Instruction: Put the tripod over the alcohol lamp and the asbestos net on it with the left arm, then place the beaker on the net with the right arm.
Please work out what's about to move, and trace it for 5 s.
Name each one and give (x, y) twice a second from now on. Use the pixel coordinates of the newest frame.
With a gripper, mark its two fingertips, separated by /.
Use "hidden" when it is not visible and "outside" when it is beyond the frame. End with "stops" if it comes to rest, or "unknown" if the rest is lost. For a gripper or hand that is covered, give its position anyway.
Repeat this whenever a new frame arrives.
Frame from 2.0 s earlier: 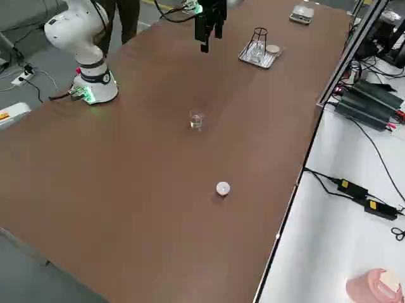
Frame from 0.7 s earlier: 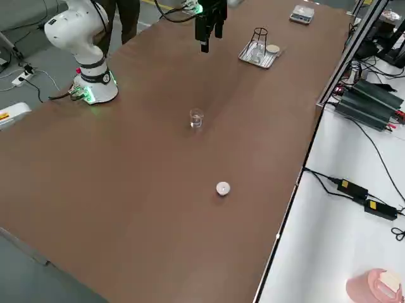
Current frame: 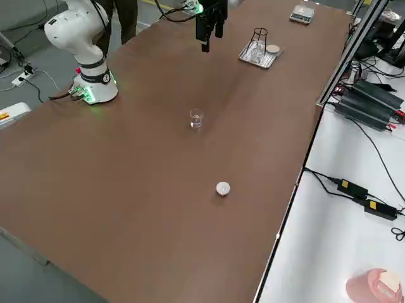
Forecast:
robot's left gripper: outside (273, 13)/(277, 7) (264, 34)/(266, 29) (261, 43)/(264, 38) (258, 45)/(261, 40) (257, 47)/(260, 42) (257, 48)/(260, 44) stops

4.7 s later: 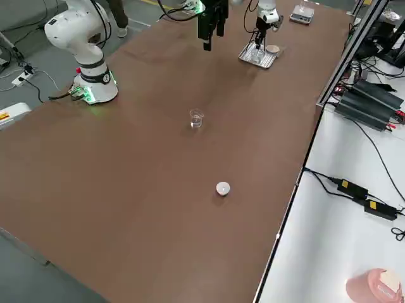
glass alcohol lamp: (258, 53) (259, 50) (257, 48) (241, 56) (233, 63) (231, 69) (230, 72) stops
robot's left gripper: (258, 48)/(259, 46) (258, 48)/(259, 45) (261, 40)/(262, 38) (246, 46)/(247, 44) (228, 60)/(229, 58) (230, 66)/(231, 64) (231, 66)/(233, 61) (252, 46)/(252, 42) (257, 37)/(258, 32) (264, 27)/(264, 23) (260, 28)/(260, 24)
robot's right gripper: (208, 49)/(220, 36) (208, 49)/(220, 35) (209, 48)/(220, 35) (209, 48)/(220, 35) (210, 48)/(221, 34) (210, 48)/(221, 35) (210, 51)/(221, 38) (211, 53)/(222, 39) (212, 57)/(223, 44) (219, 65)/(228, 51) (233, 82)/(237, 67)

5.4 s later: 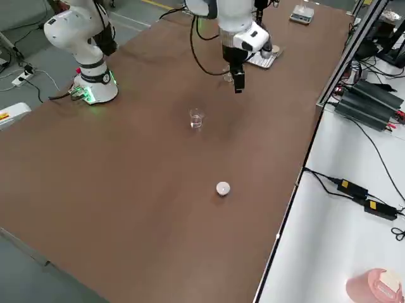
black metal tripod: (258, 40) (258, 40) (256, 39) (256, 37) (260, 31) (252, 35) (242, 41) (233, 48) (232, 55) (231, 59) (230, 62)
robot's left gripper: (258, 30)/(258, 26) (257, 30)/(257, 28) (257, 30)/(257, 28) (257, 29)/(257, 29) (264, 20)/(264, 20) (254, 28)/(254, 28) (241, 33)/(241, 32) (235, 39)/(235, 38) (233, 45)/(233, 45) (232, 52)/(232, 51) (230, 53)/(230, 53)
robot's right gripper: (238, 91)/(233, 72) (240, 105)/(226, 87) (234, 111)/(216, 97) (217, 114)/(199, 103) (201, 117)/(183, 109) (191, 126)/(175, 115) (193, 126)/(177, 116) (196, 125)/(181, 116) (197, 128)/(182, 118) (200, 128)/(185, 118) (202, 126)/(187, 117)

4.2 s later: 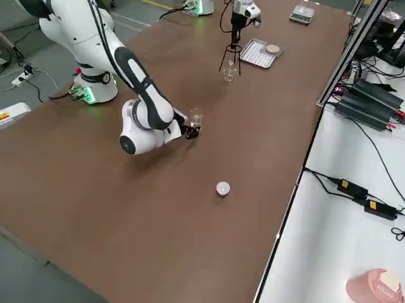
black metal tripod: (232, 57) (230, 60) (229, 63) (228, 66) stops
robot's left gripper: (233, 47)/(233, 47) (232, 53)/(231, 52) (230, 54)/(230, 53) (230, 56)/(229, 55) (230, 57)/(229, 56) (230, 57)/(229, 56) (230, 60)/(229, 56) (231, 59)/(230, 55) (234, 49)/(233, 45) (268, 29)/(266, 26) (287, 22)/(287, 19)
robot's right gripper: (199, 127)/(184, 117) (201, 128)/(186, 118) (202, 126)/(187, 117) (201, 126)/(186, 117) (202, 124)/(187, 115) (202, 123)/(187, 115) (203, 122)/(187, 113) (203, 121)/(188, 113) (203, 119)/(191, 113) stops

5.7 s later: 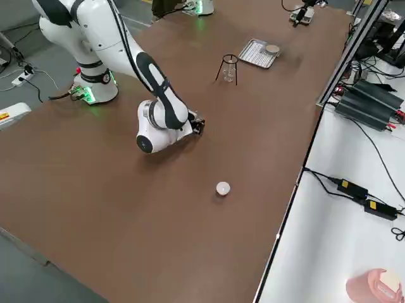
asbestos wire net: (273, 49) (273, 49) (273, 49) (273, 49) (273, 49) (273, 49) (273, 48) (275, 43) (278, 39) (271, 38) (260, 40)
robot's left gripper: (294, 25)/(295, 25) (290, 33)/(290, 34) (288, 37)/(288, 39) (285, 40)/(285, 43) (285, 43)/(285, 46) (284, 45)/(285, 47) (284, 46)/(284, 47) (285, 44)/(285, 44) (290, 34)/(290, 34) (290, 26)/(290, 26) (278, 32)/(278, 32)

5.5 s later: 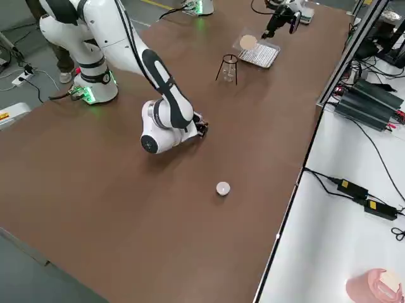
asbestos wire net: (248, 42) (238, 49) (230, 54) (228, 55) (228, 56) stops
small glass beaker: (198, 119) (198, 119) (198, 119) (199, 119) (199, 119) (199, 119) (200, 119) (200, 119) (208, 110) (218, 99) (226, 90)
robot's left gripper: (263, 37)/(263, 37) (252, 43)/(252, 43) (244, 50)/(244, 50) (243, 51)/(243, 51) (245, 50)/(245, 51) (244, 50)/(244, 52) (244, 50)/(244, 51) (247, 48)/(247, 52) (260, 42)/(260, 49) (275, 35)/(277, 39) (286, 15)/(290, 16)
robot's right gripper: (206, 124)/(197, 119) (207, 124)/(197, 119) (207, 124)/(197, 119) (207, 124)/(197, 119) (207, 124)/(198, 119) (207, 124)/(198, 119) (207, 124)/(198, 119) (208, 124)/(198, 119) (211, 122)/(201, 117) (220, 112)/(210, 107) (233, 94)/(222, 88)

